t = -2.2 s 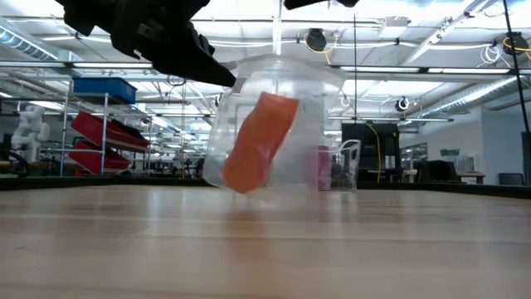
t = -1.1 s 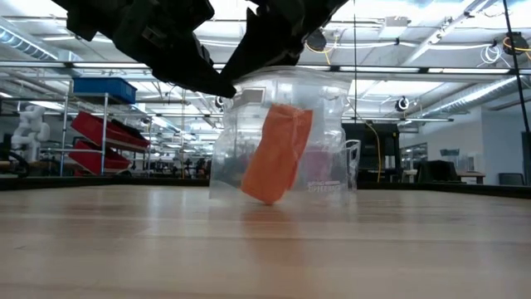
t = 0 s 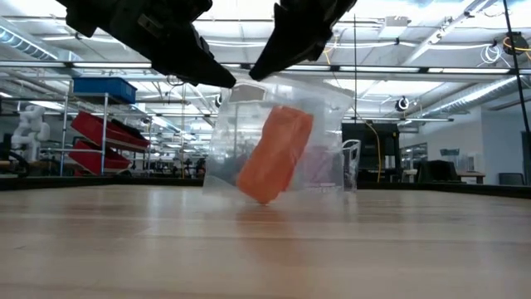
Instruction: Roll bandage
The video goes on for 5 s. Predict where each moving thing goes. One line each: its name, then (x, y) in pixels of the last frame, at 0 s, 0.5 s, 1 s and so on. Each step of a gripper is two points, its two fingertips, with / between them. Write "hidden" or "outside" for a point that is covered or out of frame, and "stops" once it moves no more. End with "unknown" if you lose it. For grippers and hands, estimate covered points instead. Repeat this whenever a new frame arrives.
clear zip bag: (277, 138) (245, 131) (252, 129) (256, 127) (251, 126) (256, 126) (270, 131) (285, 136) (298, 143) (304, 159) (305, 161)
rolled orange bandage: (276, 154) (236, 143) (244, 138) (247, 136) (241, 137) (247, 136) (265, 139) (283, 143) (299, 149) (303, 165) (306, 166)
robot's left gripper: (230, 84)/(230, 84) (219, 67)/(219, 67) (217, 64)/(217, 64) (217, 65)/(217, 65) (217, 63)/(217, 63) (217, 62)/(217, 62) (205, 97)/(203, 94) (194, 123)/(192, 121) (186, 135)/(183, 134) (187, 133)/(184, 133) (193, 127)/(191, 125)
robot's right gripper: (261, 81)/(261, 81) (290, 92)/(290, 92) (326, 72)/(326, 72) (348, 60)/(347, 64) (295, 58)/(302, 64) (257, 79)/(260, 83) (287, 85)/(287, 85) (307, 79)/(307, 79) (305, 122)/(305, 122) (310, 139)/(310, 139) (305, 132)/(308, 129)

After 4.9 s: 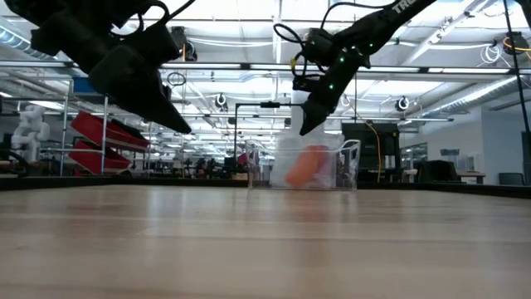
robot's left gripper: (188, 132)/(185, 131) (188, 88)/(184, 84) (173, 51)/(169, 48) (176, 49)/(174, 46) (152, 31)/(149, 25) (139, 42)/(136, 37) (127, 40)/(124, 34) (132, 53)/(129, 48) (133, 56)/(131, 51) (135, 67)/(134, 62) (137, 65)/(133, 59)
robot's right gripper: (302, 133)/(304, 131) (302, 69)/(305, 70) (343, 9)/(343, 9) (357, 32)/(357, 32) (386, 27)/(386, 27) (370, 40)/(370, 40) (383, 33)/(383, 33) (394, 57)/(394, 57) (403, 62)/(403, 62) (408, 71)/(408, 71) (408, 73)/(408, 73)

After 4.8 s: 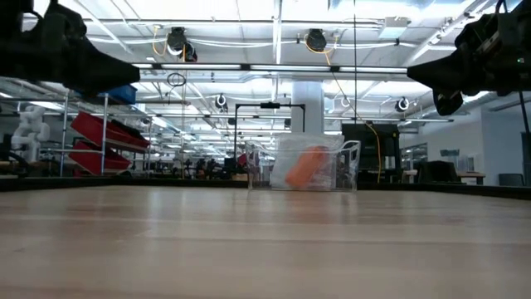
robot's left gripper: (139, 79)/(138, 73) (130, 65)/(121, 60) (123, 63)/(121, 62) (125, 65)/(124, 65) stops
robot's right gripper: (408, 72)/(408, 72) (408, 79)/(408, 79) (407, 87)/(407, 87) stops

